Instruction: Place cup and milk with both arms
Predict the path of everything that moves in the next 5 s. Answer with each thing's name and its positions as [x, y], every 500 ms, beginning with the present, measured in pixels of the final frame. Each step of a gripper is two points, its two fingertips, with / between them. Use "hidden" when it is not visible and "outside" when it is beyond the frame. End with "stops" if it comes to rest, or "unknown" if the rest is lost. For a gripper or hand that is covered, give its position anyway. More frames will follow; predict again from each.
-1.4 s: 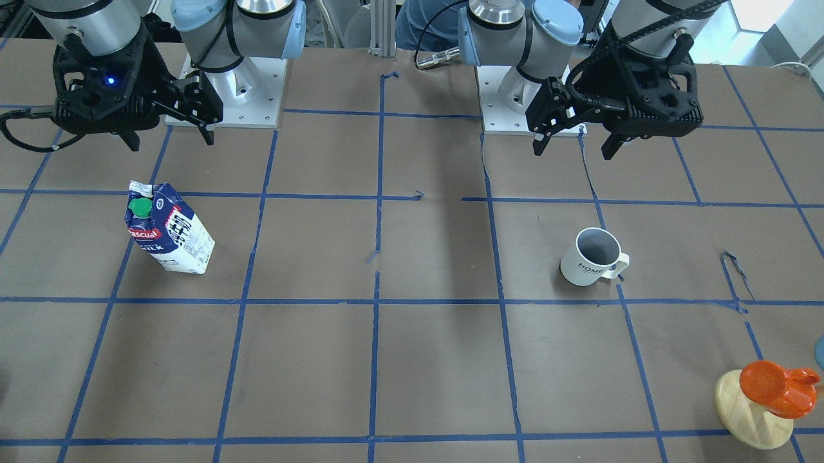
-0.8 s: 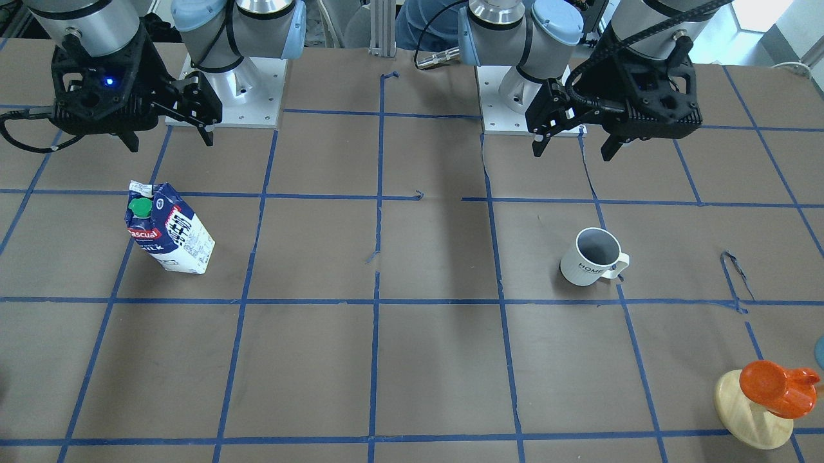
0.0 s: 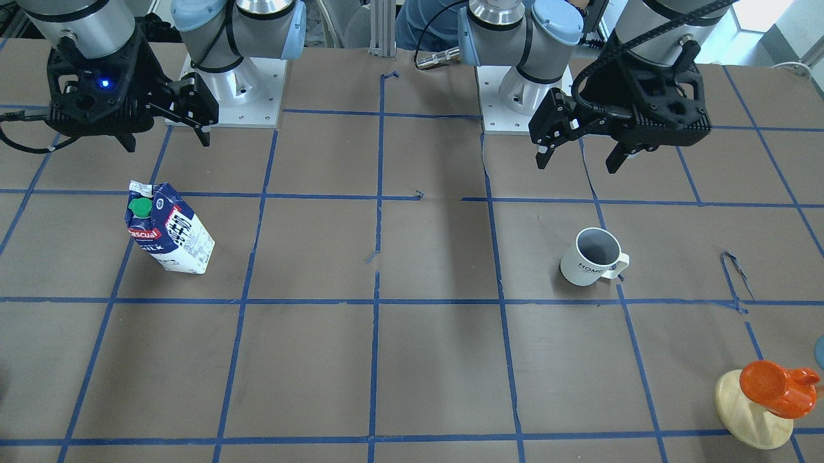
blue and white milk carton: [169, 229] [169, 229] [169, 229] [169, 229] [169, 229] [169, 229] [169, 229] [169, 228] [169, 226] [170, 225] [198, 224]
white mug: [592, 257] [592, 257] [592, 257] [592, 257] [590, 259] [583, 265] [576, 271] [521, 259] [456, 241] [390, 224] [383, 226]
robot's left gripper: [604, 168]/[540, 164] [601, 198]/[544, 197] [603, 229]/[554, 229] [595, 243]/[550, 240] [585, 248]/[551, 247] [575, 253]/[573, 253] [569, 261]/[567, 261] [483, 251]/[481, 251] [406, 227]/[404, 227] [367, 216]/[366, 216] [358, 217]/[356, 217]
robot's right gripper: [204, 141]/[136, 146] [184, 155]/[118, 157] [168, 179]/[105, 180] [151, 215]/[91, 217] [163, 231]/[108, 232] [171, 217]/[118, 218] [172, 213]/[124, 214] [166, 212]/[135, 212] [154, 208]/[133, 208] [158, 204]/[136, 204] [195, 203]/[173, 203]

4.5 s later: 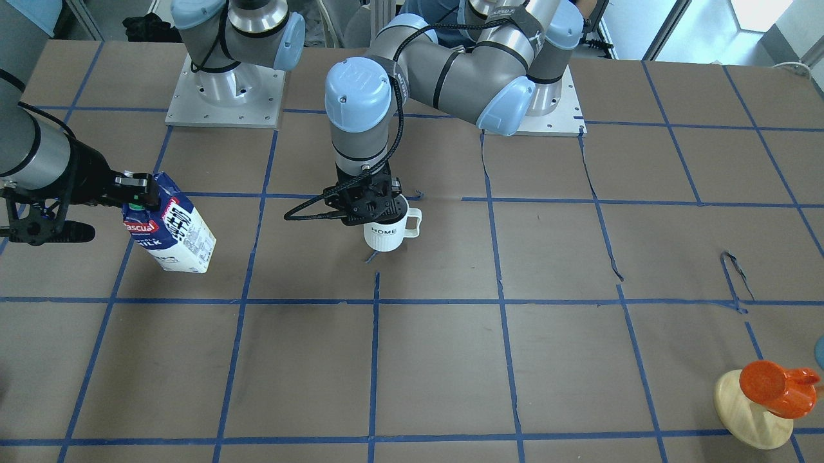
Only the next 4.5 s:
blue and white milk carton: [170, 225] [198, 224] [227, 223] [262, 221] [299, 218] [328, 216] stops
robot's left gripper: [367, 216]/[365, 216] [358, 217]/[356, 217] [376, 217]/[344, 222] [457, 200]/[399, 201] [563, 159]/[499, 155] [599, 156]/[536, 153] stops
robot's right gripper: [159, 204]/[137, 204] [195, 203]/[173, 203] [221, 201]/[199, 201] [263, 192]/[242, 192] [310, 188]/[289, 188] [329, 197]/[308, 196] [336, 198]/[301, 197] [331, 192]/[277, 191] [280, 168]/[219, 166] [239, 153]/[175, 151]

